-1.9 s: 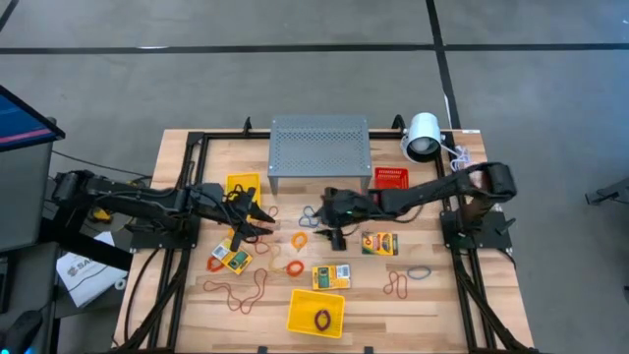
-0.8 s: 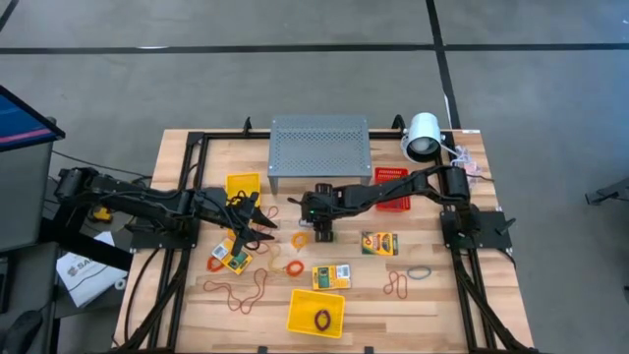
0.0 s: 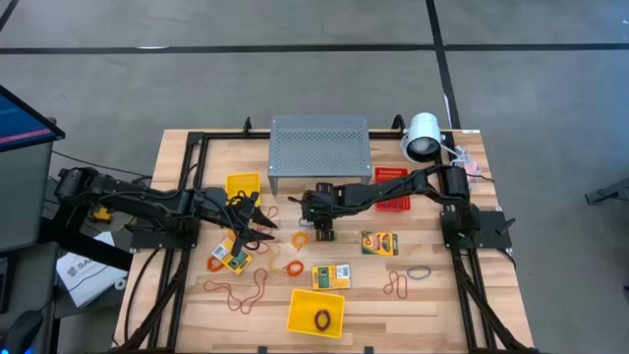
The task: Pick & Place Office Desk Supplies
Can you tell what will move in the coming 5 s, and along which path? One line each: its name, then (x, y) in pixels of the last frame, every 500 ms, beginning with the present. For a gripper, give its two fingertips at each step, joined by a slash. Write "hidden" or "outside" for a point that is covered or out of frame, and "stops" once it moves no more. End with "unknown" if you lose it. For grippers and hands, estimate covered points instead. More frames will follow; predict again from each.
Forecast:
blue hair tie: (309, 222) (309, 222) (309, 222) (309, 222) (310, 221) (309, 215) (307, 209) (307, 216) (311, 225) (333, 223) (361, 219)
robot's right gripper: (314, 220)/(314, 210) (315, 222)/(315, 212) (314, 219)/(315, 211) (314, 217)/(314, 216) (314, 215)/(314, 215) (309, 208)/(309, 208) (308, 201)/(308, 201) (306, 210)/(306, 210) (309, 220)/(309, 220) (329, 216)/(329, 216) (361, 212)/(361, 212)

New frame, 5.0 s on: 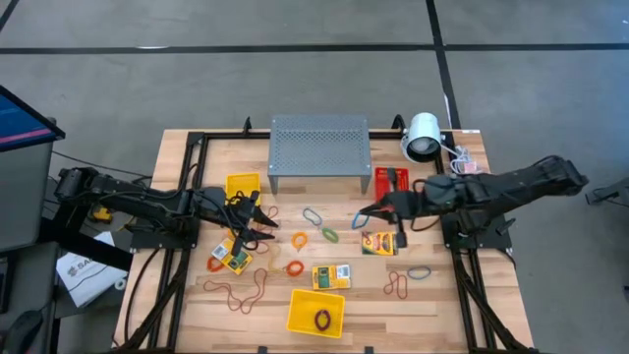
blue hair tie: (361, 219) (372, 216) (380, 211) (382, 206) (385, 200) (389, 192) (389, 191) (389, 193) stops
robot's right gripper: (361, 212)/(361, 212) (377, 209)/(377, 209) (382, 204)/(382, 204) (385, 200)/(385, 200) (391, 194)/(391, 194) (395, 185)/(395, 185) (393, 186)/(393, 186) (390, 188)/(390, 188) (389, 192)/(390, 191) (385, 195)/(393, 187) (384, 189)/(392, 179)

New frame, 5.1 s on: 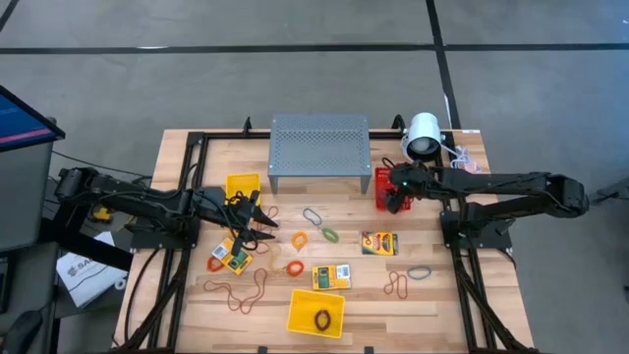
robot's right gripper: (386, 189)/(394, 180) (383, 195)/(390, 184) (387, 219)/(390, 206) (406, 251)/(408, 237) (420, 270)/(419, 255) (416, 271)/(415, 257) (415, 269)/(414, 255) (414, 273)/(412, 260) (412, 273)/(411, 263) (411, 269)/(411, 268) (411, 269)/(411, 269)

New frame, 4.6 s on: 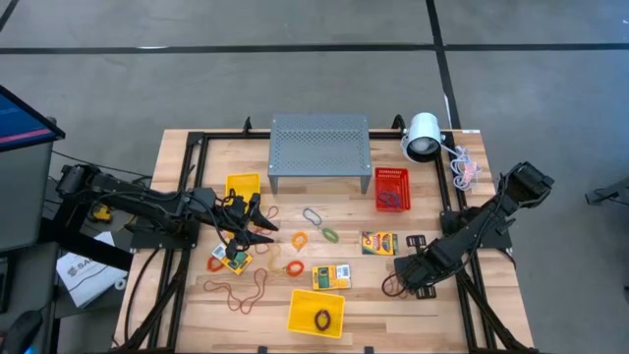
robot's right gripper: (411, 269)/(411, 269) (411, 268)/(411, 268) (409, 267)/(409, 267) (403, 255)/(403, 255) (400, 229)/(400, 229) (393, 216)/(393, 216) (390, 198)/(390, 198) (391, 184)/(391, 184) (389, 183)/(389, 183) (389, 187)/(389, 187) (390, 194)/(390, 194)

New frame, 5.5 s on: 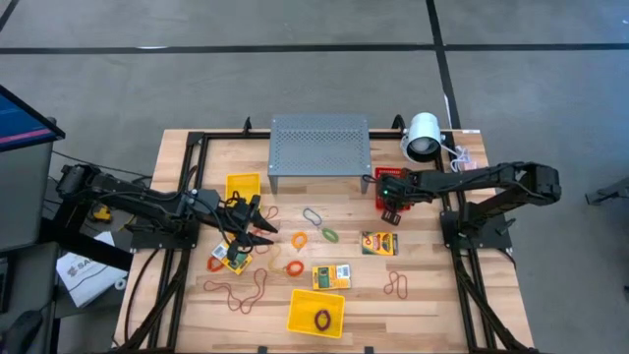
robot's left gripper: (278, 233)/(274, 243) (278, 233)/(274, 243) (278, 233)/(274, 243) (278, 232)/(274, 243) (278, 231)/(275, 242) (279, 227)/(276, 237) (286, 228)/(286, 238) (294, 238)/(293, 247) stops
robot's right gripper: (389, 198)/(390, 198) (387, 202)/(391, 193) (387, 194)/(393, 182) (382, 196)/(388, 183) (366, 219)/(367, 204) (344, 249)/(342, 233) (338, 245)/(336, 229) (340, 246)/(339, 230) stops

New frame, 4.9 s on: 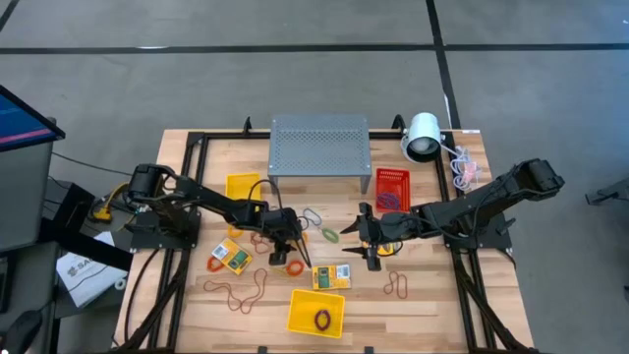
light orange hair tie: (300, 240) (300, 240) (299, 241) (298, 238) (295, 234) (290, 234) (285, 233) (284, 235) (284, 239) (286, 241) (291, 239)
robot's left gripper: (295, 241)/(294, 250) (295, 242)/(294, 250) (295, 245)/(294, 246) (301, 249)/(301, 250) (296, 231)/(295, 233) (281, 233)/(280, 235) (281, 237)/(280, 239) (278, 244)/(277, 246) (277, 246)/(276, 248) (282, 247)/(281, 249) (289, 244)/(288, 246)
robot's right gripper: (342, 250)/(340, 234) (342, 250)/(340, 234) (342, 250)/(340, 234) (342, 250)/(340, 234) (341, 250)/(339, 234) (337, 253)/(334, 236) (328, 259)/(323, 242) (313, 260)/(308, 244) (302, 245)/(298, 228) stops

